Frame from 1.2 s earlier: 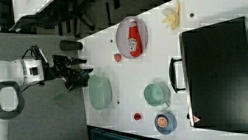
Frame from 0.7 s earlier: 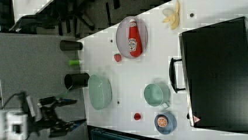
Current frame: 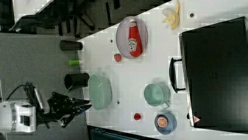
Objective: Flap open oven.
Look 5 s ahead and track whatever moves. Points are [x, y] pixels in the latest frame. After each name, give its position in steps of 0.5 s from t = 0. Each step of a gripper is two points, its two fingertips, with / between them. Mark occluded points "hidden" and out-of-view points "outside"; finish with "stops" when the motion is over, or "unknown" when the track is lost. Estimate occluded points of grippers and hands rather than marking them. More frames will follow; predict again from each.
oven door with black handle: [182, 75] [182, 75] [182, 75] [182, 75] [182, 75] [181, 75] [179, 75] [175, 74] stops
black robot gripper: [90, 101]/[92, 105] [110, 98]/[113, 101] [135, 81]/[138, 83] [156, 79]/[158, 80] [176, 77]/[178, 78] [182, 75]/[184, 76] [178, 73]/[179, 74] [168, 73]/[169, 73] [166, 75]/[168, 76] [164, 75]/[166, 75] [160, 71]/[161, 71]

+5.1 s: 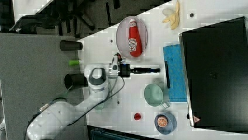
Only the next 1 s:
black robot gripper: [159, 70]/[160, 70] [139, 65]/[140, 67] [119, 61]/[120, 64]

